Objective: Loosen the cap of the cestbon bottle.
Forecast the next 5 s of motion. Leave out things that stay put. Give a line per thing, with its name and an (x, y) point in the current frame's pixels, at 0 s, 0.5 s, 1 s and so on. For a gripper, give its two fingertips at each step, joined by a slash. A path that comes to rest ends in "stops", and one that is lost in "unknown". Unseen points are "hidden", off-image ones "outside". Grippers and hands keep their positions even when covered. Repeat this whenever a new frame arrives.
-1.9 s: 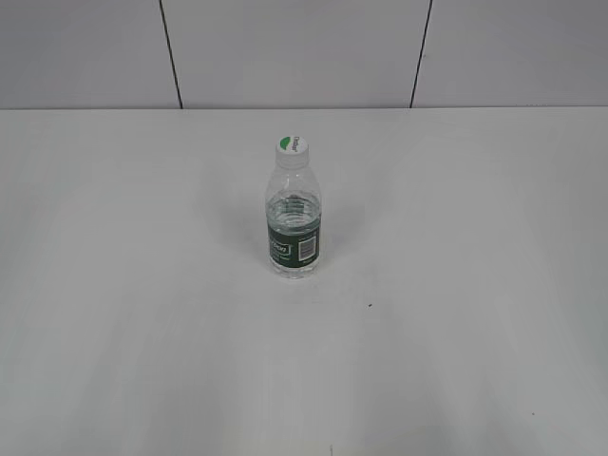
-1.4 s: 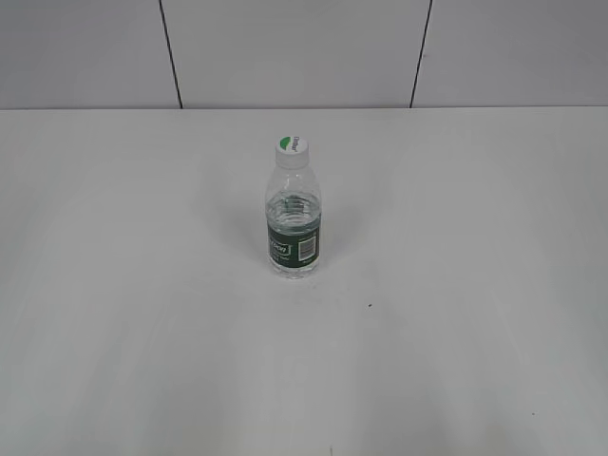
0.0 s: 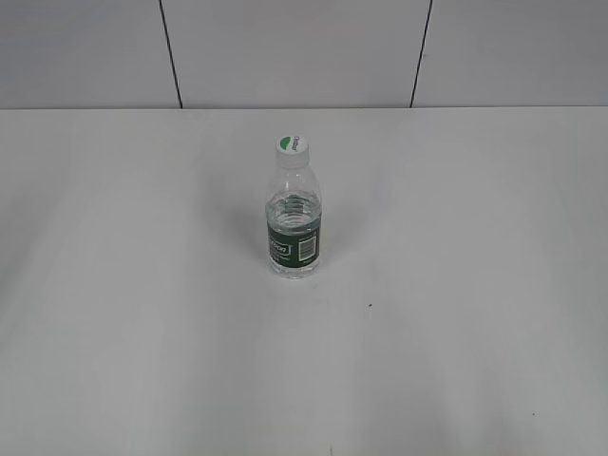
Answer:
clear water bottle with green label: (294, 216) (294, 216) (294, 216) (294, 216) (294, 216) (294, 216) (294, 216) (294, 216) (296, 220) (301, 222) (323, 245)
white and green bottle cap: (292, 151) (292, 151) (292, 151) (292, 151) (292, 151) (292, 151) (292, 151) (292, 151) (296, 155) (303, 156) (327, 180)
robot's left gripper: outside (1, 28)/(24, 32) (138, 124)/(153, 134) (211, 180)/(217, 192) (225, 199)/(228, 212) (238, 196)/(244, 226) (282, 205)/(293, 236) (315, 227)/(324, 260) (328, 228)/(336, 259) (329, 231)/(335, 255) (336, 242)/(340, 268)

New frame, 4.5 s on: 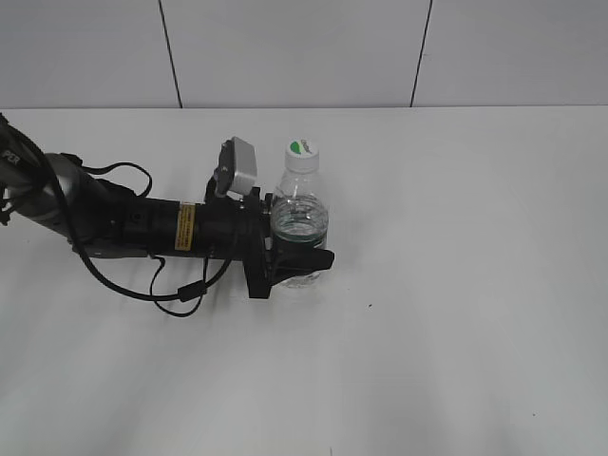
clear water bottle with green label: (300, 221) (322, 244) (338, 259) (344, 262) (344, 262) (345, 262) stops
white and green bottle cap: (302, 155) (326, 179) (343, 194) (349, 198) (350, 198) (351, 197) (351, 195) stops
robot's left gripper: (329, 231)/(335, 255) (335, 241)/(339, 266) (377, 273)/(378, 305) (377, 271)/(379, 303) stops
robot's right gripper: outside outside outside outside (466, 155)/(519, 165) (385, 138)/(432, 147) (341, 171)/(388, 176) (325, 185)/(373, 194) (323, 192)/(371, 200) (326, 196)/(373, 203) (333, 197)/(367, 201)

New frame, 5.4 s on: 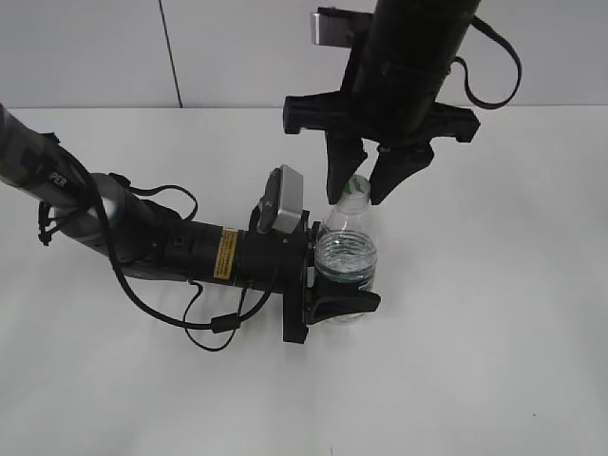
robot's right gripper: (334, 200)/(366, 199) (338, 204)/(363, 194) (347, 209)/(356, 188) (352, 209)/(350, 185) (353, 208)/(346, 184) (345, 213)/(337, 180) (327, 190)/(336, 158) (310, 145)/(356, 142) (328, 180)/(377, 181) (327, 194)/(375, 194) (335, 194)/(367, 194)

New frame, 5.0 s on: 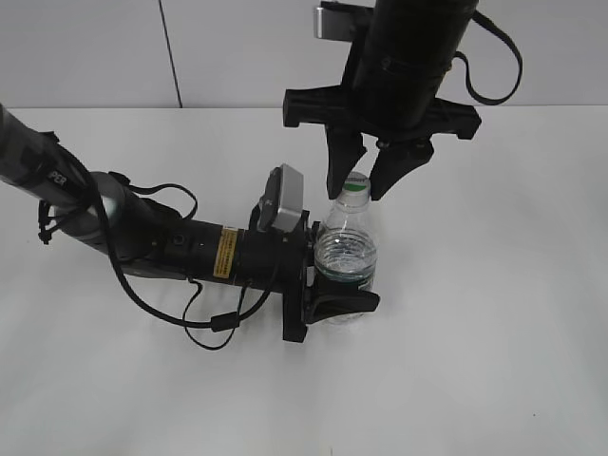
robot's right gripper: (335, 194)/(367, 194) (340, 200)/(363, 187) (342, 202)/(348, 180) (346, 201)/(342, 176) (351, 200)/(338, 175) (348, 200)/(335, 172) (339, 210)/(328, 174) (307, 139)/(330, 113) (313, 130)/(362, 130) (331, 165)/(380, 167) (327, 176)/(375, 177)

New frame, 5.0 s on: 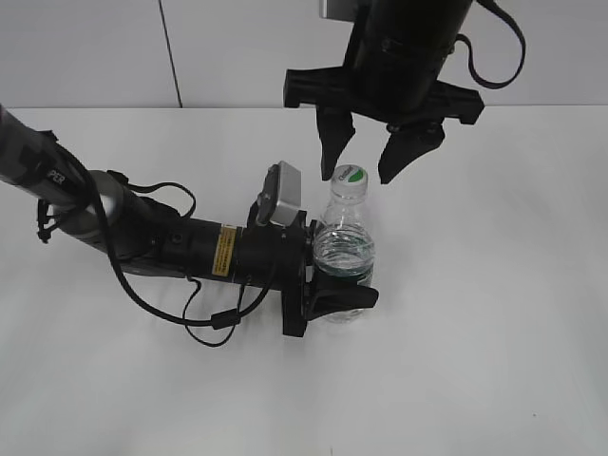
white and green bottle cap: (349, 181) (349, 181) (349, 181) (350, 181) (348, 180) (347, 177) (346, 174) (346, 141) (419, 90) (476, 177) (497, 239)
robot's right gripper: (327, 176)/(375, 177) (327, 180)/(372, 181) (324, 184)/(369, 186) (331, 185)/(363, 185) (343, 193)/(356, 174) (345, 185)/(342, 161) (353, 185)/(345, 161) (348, 158)/(344, 132) (412, 102)/(432, 89) (488, 187)/(512, 184) (485, 239)/(509, 239)

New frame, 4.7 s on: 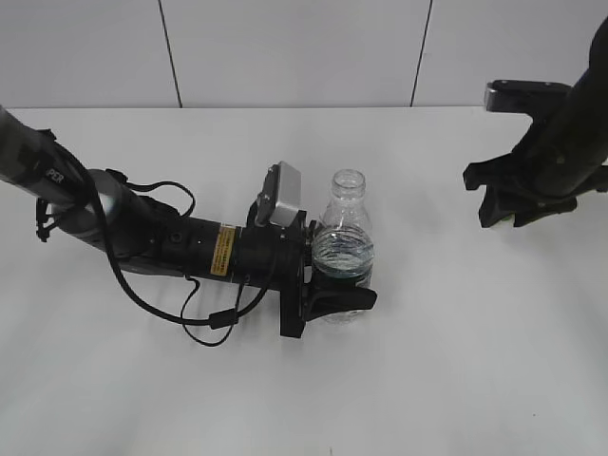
white and green bottle cap: (501, 216) (494, 257) (488, 267) stops
robot's left gripper: (373, 272)/(376, 301) (373, 272)/(376, 301) (373, 272)/(376, 301) (373, 272)/(376, 301) (373, 269)/(377, 301) (373, 263)/(377, 303) (387, 203)/(390, 245) (377, 110)/(386, 152) outside/(201, 2) (15, 47)/(68, 59) (12, 118)/(61, 123)
robot's right gripper: (485, 222)/(510, 220) (480, 260)/(505, 261) (476, 268)/(504, 269) (471, 244)/(516, 246) (477, 177)/(523, 178) (478, 178)/(523, 178) (478, 170)/(524, 170) (485, 126)/(532, 126) (490, 91)/(538, 92) (500, 112)/(549, 112) (525, 132)/(575, 128)

